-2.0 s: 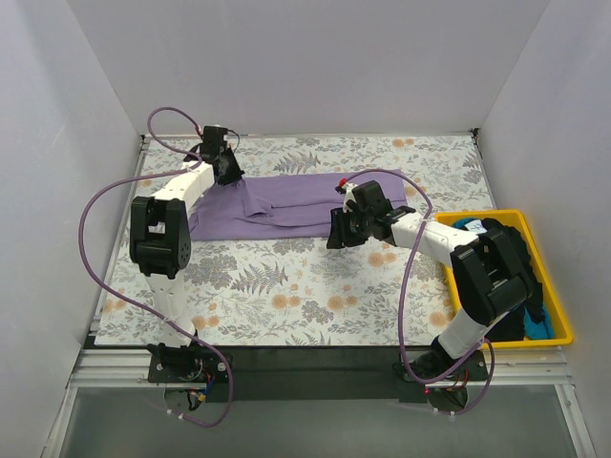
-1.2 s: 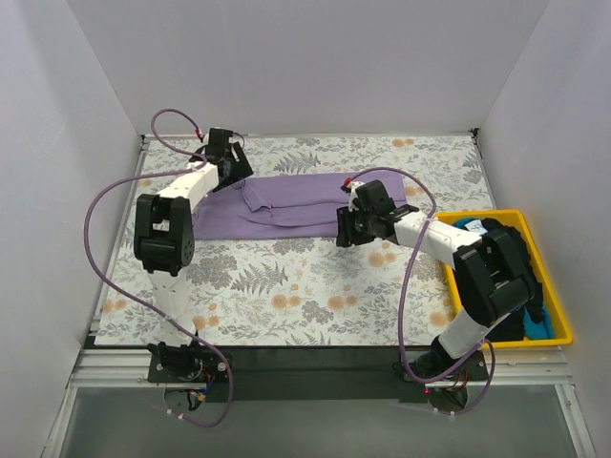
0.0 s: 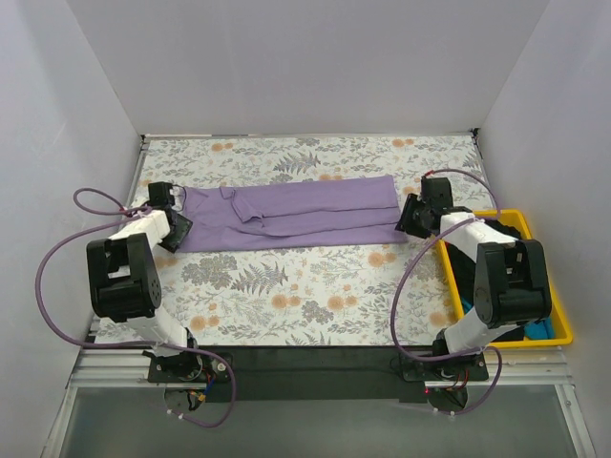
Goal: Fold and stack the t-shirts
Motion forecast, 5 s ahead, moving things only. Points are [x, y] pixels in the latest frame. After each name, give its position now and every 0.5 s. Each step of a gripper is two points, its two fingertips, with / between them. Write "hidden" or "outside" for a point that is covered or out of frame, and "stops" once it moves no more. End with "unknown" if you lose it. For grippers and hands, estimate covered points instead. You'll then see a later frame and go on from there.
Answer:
robot's left gripper: [176, 247]/[184, 233] [198, 232]/[217, 215] [219, 251]/[238, 241] [220, 248]/[239, 238] [220, 248]/[239, 238] [224, 247]/[243, 238] [228, 246]/[244, 238] [228, 246]/[245, 239] [239, 244]/[258, 238] [277, 236]/[283, 235] [283, 223]/[288, 223]
robot's right gripper: [396, 227]/[406, 231] [300, 228]/[308, 224] [276, 245]/[277, 244] [277, 234]/[279, 233] [302, 195]/[308, 192] [309, 230]/[313, 228] [305, 227]/[307, 226] [309, 211]/[313, 209] [328, 195]/[335, 192] [343, 220]/[350, 218] [359, 243]/[367, 241]

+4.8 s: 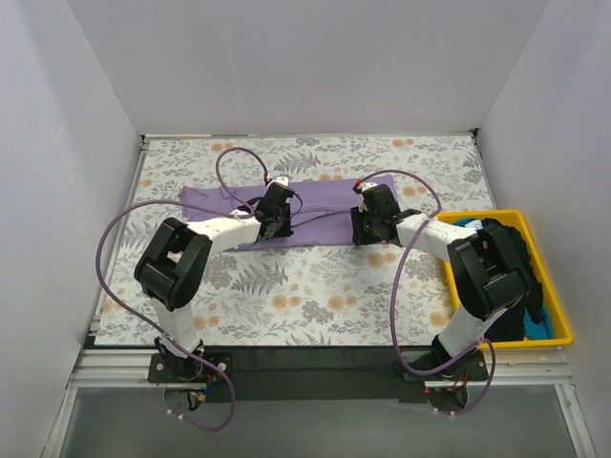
purple t-shirt: [290, 215] [290, 215] [290, 215] [290, 215] [292, 225] [296, 234] [298, 238] [306, 247] [314, 243] stops
robot's left gripper: [281, 229]/[287, 229] [282, 216]/[287, 216] [275, 202]/[290, 201] [198, 228]/[210, 219] [194, 227]/[203, 219] [202, 200]/[218, 187] [215, 195]/[235, 181] [241, 215]/[260, 204] [283, 189]/[304, 185] [287, 183]/[313, 177] [272, 193]/[296, 184]
robot's right gripper: [354, 239]/[361, 238] [363, 245]/[370, 244] [368, 248]/[376, 247] [367, 232]/[375, 231] [365, 254]/[373, 254] [351, 299]/[361, 292] [349, 275]/[361, 266] [349, 286]/[359, 278] [312, 332]/[318, 323] [321, 280]/[330, 271] [350, 227]/[360, 226]

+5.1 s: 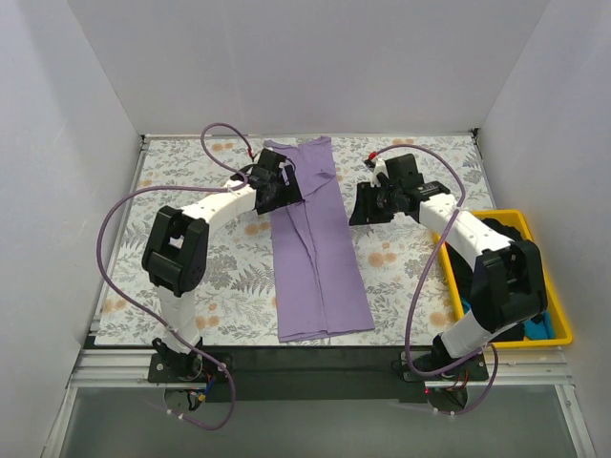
purple t-shirt: [315, 242] [315, 242] [315, 242] [315, 242] [315, 242] [315, 242] [315, 245] [317, 266] stops
robot's left gripper: [274, 208]/[298, 199] [285, 214]/[307, 206] [303, 210]/[324, 204] [305, 202]/[328, 199] [285, 175]/[305, 173] [273, 218]/[295, 213] [283, 269]/[298, 267] [280, 311]/[295, 311] [283, 250]/[307, 248] [290, 211]/[311, 212] [293, 205]/[314, 207]
robot's right gripper: [350, 222]/[360, 222] [350, 218]/[360, 218] [349, 199]/[358, 199] [334, 177]/[340, 175] [325, 172]/[330, 170] [337, 196]/[343, 195] [341, 265]/[344, 264] [347, 312]/[350, 311] [341, 214]/[348, 212] [337, 186]/[345, 187] [331, 179]/[337, 180]

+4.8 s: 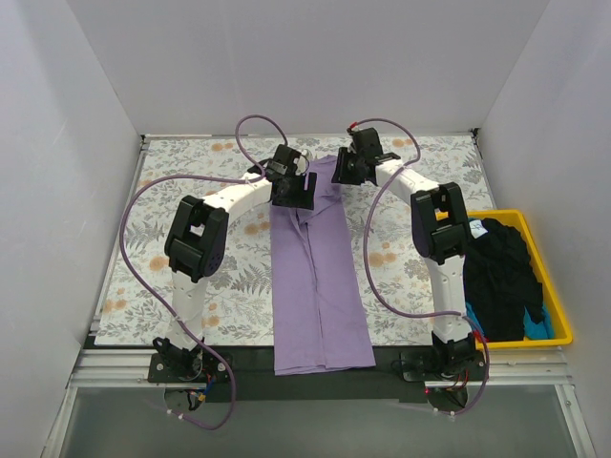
robot's left gripper: [292, 206]/[313, 208] [294, 205]/[314, 207] [295, 205]/[315, 207] [296, 205]/[316, 207] [299, 202]/[319, 206] [306, 199]/[322, 204] [312, 207]/[325, 211] [326, 213]/[338, 217] [320, 200]/[335, 205] [321, 222]/[331, 231] [318, 218]/[328, 227]

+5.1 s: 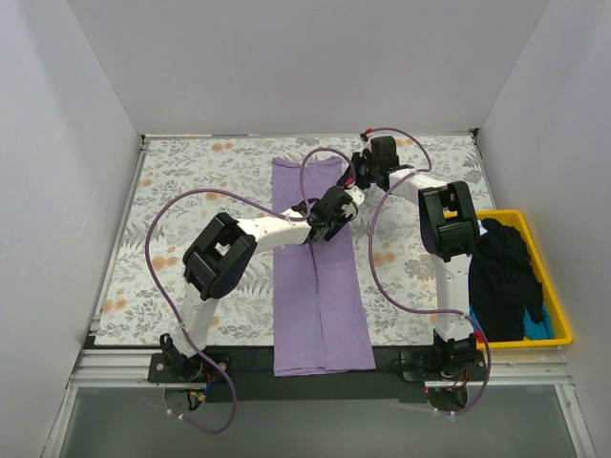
robot's left gripper: [319, 218]/[328, 228] [323, 225]/[328, 229] [327, 220]/[328, 221] [306, 209]/[308, 209] [298, 204]/[300, 205] [297, 203]/[300, 204] [297, 202]/[300, 203] [297, 205]/[300, 205] [299, 205]/[301, 205] [291, 210]/[311, 206] [292, 202]/[314, 197]
robot's right gripper: [338, 183]/[338, 183] [338, 182]/[338, 182] [337, 181]/[337, 181] [335, 177]/[335, 177] [335, 177]/[335, 177] [335, 175]/[335, 175] [335, 166]/[335, 166] [337, 169]/[337, 169] [336, 158]/[336, 158] [334, 157]/[335, 157] [342, 161]/[348, 162]

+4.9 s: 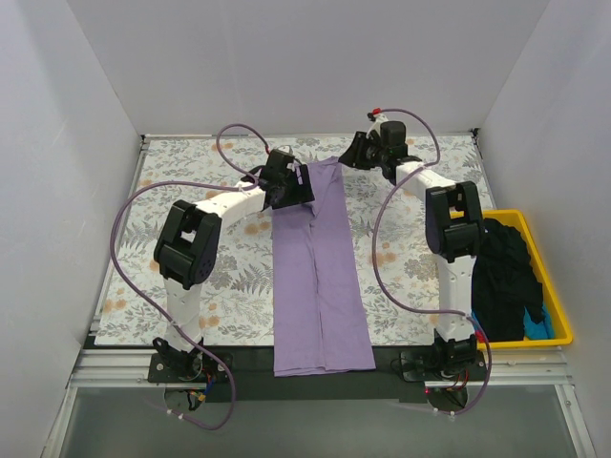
robot's left gripper: [291, 203]/[313, 198] [298, 200]/[314, 195] [305, 203]/[307, 202] [295, 201]/[297, 200] [288, 209]/[290, 208] [286, 209]/[292, 207] [290, 189]/[302, 187] [301, 214]/[309, 213] [300, 205]/[319, 203] [281, 212]/[303, 207] [289, 251]/[304, 248]
robot's right gripper: [340, 159]/[346, 160] [350, 190]/[356, 191] [355, 203]/[361, 204] [357, 205]/[363, 205] [355, 201]/[361, 201] [342, 186]/[347, 186] [322, 168]/[326, 169] [320, 175]/[323, 178] [345, 168]/[348, 171] [346, 192]/[351, 193] [340, 248]/[343, 248]

